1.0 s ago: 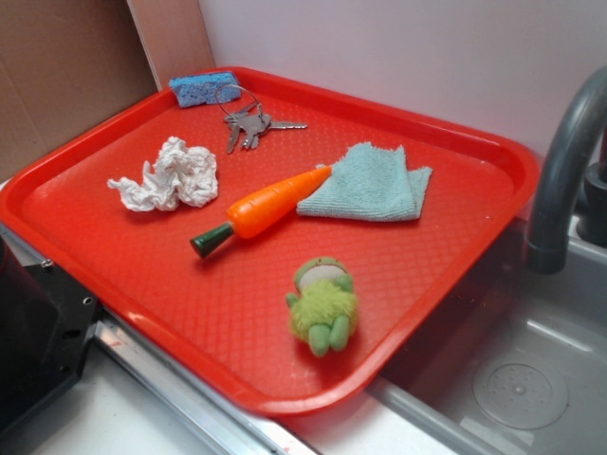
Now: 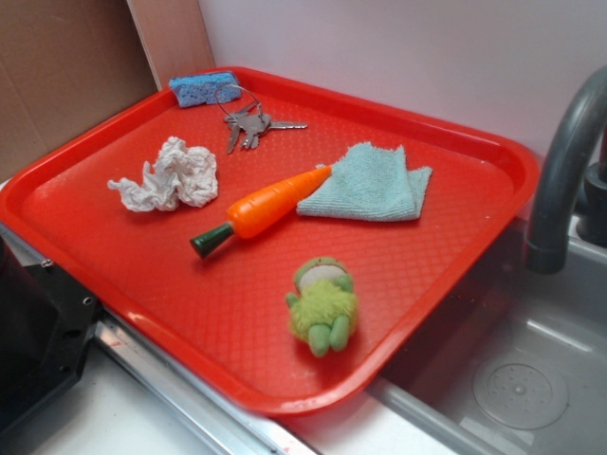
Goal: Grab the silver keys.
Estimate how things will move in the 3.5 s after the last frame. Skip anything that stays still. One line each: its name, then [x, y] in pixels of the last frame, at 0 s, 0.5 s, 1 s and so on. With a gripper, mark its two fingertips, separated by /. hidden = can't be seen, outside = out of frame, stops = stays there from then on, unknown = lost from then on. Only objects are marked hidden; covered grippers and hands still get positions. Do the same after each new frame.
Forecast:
silver keys on a ring: [252, 121] [252, 121] [252, 121] [252, 121] [252, 121] [250, 121] [237, 118] [171, 44]
robot's right gripper: outside outside [160, 24]/[181, 64] [212, 64]/[223, 106] [234, 78]/[244, 113] [238, 95]/[243, 110] [219, 83]/[225, 92] outside

